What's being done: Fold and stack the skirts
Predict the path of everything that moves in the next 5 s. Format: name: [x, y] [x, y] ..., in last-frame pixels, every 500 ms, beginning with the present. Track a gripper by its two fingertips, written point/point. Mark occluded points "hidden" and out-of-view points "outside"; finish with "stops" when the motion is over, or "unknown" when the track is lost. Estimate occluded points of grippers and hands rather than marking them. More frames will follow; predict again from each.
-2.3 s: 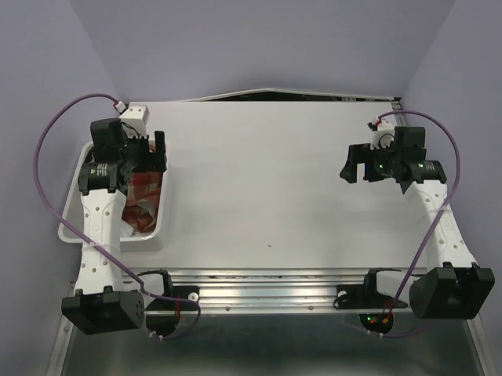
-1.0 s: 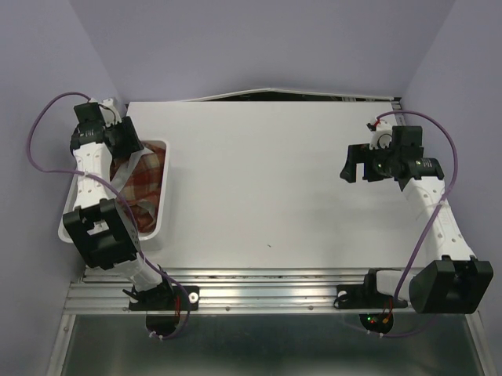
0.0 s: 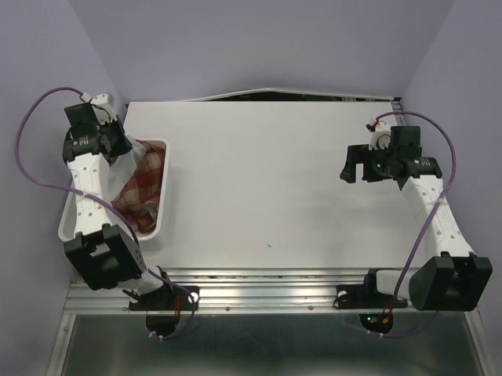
white skirt: [115, 180] [123, 132] [201, 134] [272, 185] [303, 228] [307, 233] [307, 233] [309, 222] [316, 198] [320, 188] [321, 186]
robot's left gripper: [131, 145]/[131, 145] [91, 92]/[91, 92] [176, 68]/[176, 68] [284, 150]/[284, 150] [312, 197]/[315, 218] [265, 168]/[274, 178] [261, 185]/[270, 194] [249, 181]/[259, 188] [246, 173]/[253, 186] [252, 156]/[258, 177] [271, 159]/[275, 181]
robot's right gripper: [341, 175]/[365, 172] [340, 175]/[364, 173] [339, 172]/[363, 169] [338, 173]/[362, 170] [339, 178]/[362, 177] [333, 188]/[347, 188] [319, 208]/[330, 209] [318, 205]/[318, 205] [326, 167]/[326, 167] [331, 155]/[331, 155] [330, 156]/[330, 156]

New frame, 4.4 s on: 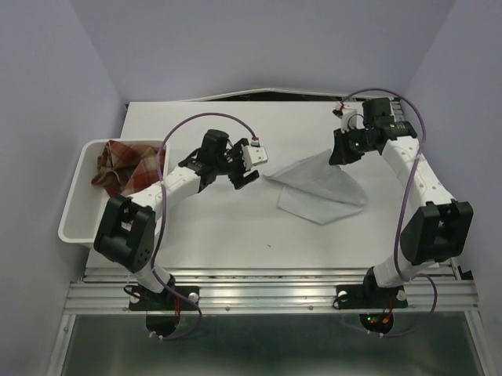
white skirt: [320, 189] [321, 187] [322, 184] [310, 176] [299, 177] [296, 198] [296, 199] stops
robot's left gripper: [250, 159]/[256, 179] [270, 160]/[273, 182] [277, 151]/[280, 171] [269, 155]/[269, 155] [249, 156]/[249, 156] [241, 173]/[241, 173] [239, 142]/[252, 152] [232, 142]/[240, 148] [253, 160]/[254, 162] [236, 193]/[236, 193] [248, 210]/[249, 218]
robot's right gripper: [330, 161]/[330, 161] [330, 155]/[330, 155] [331, 155]/[331, 155] [340, 143]/[340, 143] [356, 139]/[356, 139] [351, 150]/[351, 150] [320, 136]/[338, 134] [327, 160]/[338, 157] [332, 205]/[340, 203] [334, 194]/[341, 192] [308, 168]/[318, 164]

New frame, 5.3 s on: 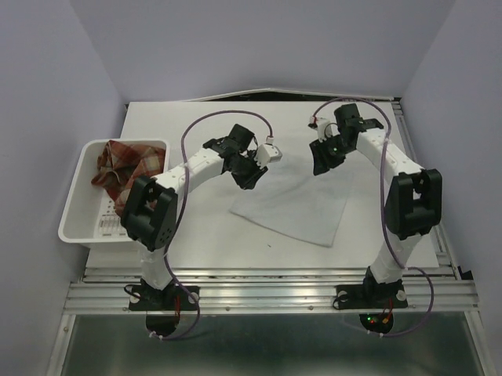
white skirt: [293, 201] [292, 202] [293, 204] [293, 204] [293, 204] [293, 204] [293, 203] [293, 203] [292, 201] [288, 189] [289, 194]
robot's left gripper: [252, 183]/[255, 188] [245, 195]/[247, 197] [231, 217]/[232, 219] [242, 144]/[250, 154] [248, 149]/[254, 156] [247, 147]/[253, 153] [248, 154]/[254, 159] [251, 156]/[255, 160] [251, 160]/[251, 160] [243, 149]/[243, 149] [236, 179]/[236, 179]
robot's right gripper: [313, 175]/[320, 171] [320, 229]/[326, 225] [331, 230]/[334, 222] [322, 161]/[328, 153] [342, 155]/[348, 151] [335, 167]/[340, 163] [336, 166]/[340, 164] [336, 166]/[340, 164] [338, 165]/[338, 165] [338, 149]/[338, 149] [340, 173]/[340, 173]

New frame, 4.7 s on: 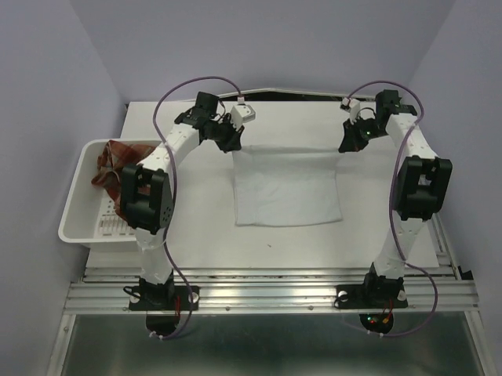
white skirt: [287, 186] [289, 197] [291, 204] [291, 204] [292, 204] [292, 204] [291, 204] [284, 203] [280, 202] [277, 201] [275, 203]
robot's left gripper: [240, 148]/[240, 148] [236, 197]/[236, 197] [240, 218]/[240, 218] [239, 204]/[242, 215] [242, 207]/[246, 214] [243, 202]/[249, 218] [244, 212]/[245, 216] [217, 155]/[225, 168] [248, 180]/[256, 205] [280, 226]/[278, 252] [294, 231]/[293, 256]
robot's right gripper: [340, 151]/[340, 151] [339, 193]/[339, 193] [339, 211]/[339, 211] [338, 199]/[343, 190] [330, 194]/[334, 189] [335, 201]/[341, 195] [331, 216]/[334, 213] [306, 237]/[309, 231] [303, 197]/[307, 192] [307, 220]/[310, 218] [303, 230]/[305, 229]

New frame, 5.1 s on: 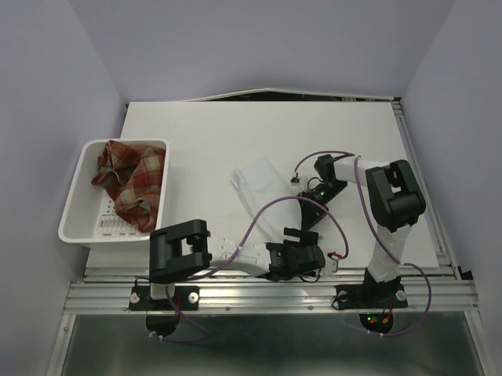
white skirt: [275, 204] [275, 212] [275, 220] [278, 215] [275, 212] [272, 212] [271, 210] [271, 209] [271, 208] [272, 206] [274, 205]
robot's left gripper: [295, 230]/[294, 254] [290, 247]/[290, 253] [285, 263]/[285, 263] [286, 243]/[286, 243] [279, 201]/[279, 201] [266, 192]/[268, 198] [252, 162]/[259, 170] [257, 177]/[263, 181] [243, 186]/[248, 189] [223, 140]/[244, 150] [197, 139]/[224, 146]
robot's right gripper: [302, 231]/[304, 230] [300, 240]/[302, 240] [287, 190]/[293, 186] [277, 184]/[284, 180] [275, 194]/[279, 191] [273, 196]/[279, 191] [269, 166]/[282, 156] [275, 169]/[282, 165] [274, 192]/[281, 190] [279, 168]/[294, 161] [266, 208]/[283, 194]

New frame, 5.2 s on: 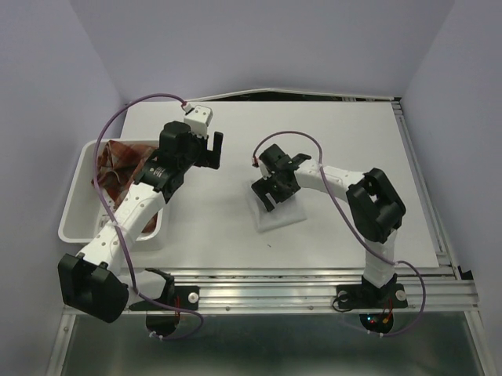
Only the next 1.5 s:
white skirt: [275, 204] [346, 199] [396, 216] [394, 219]
robot's left gripper: [194, 144]/[220, 151] [195, 149]/[221, 159] [200, 155]/[224, 166] [205, 155]/[228, 167]
robot's right gripper: [270, 208]/[287, 196] [342, 207]/[362, 198] [386, 227]/[409, 218] [389, 186]/[414, 178]

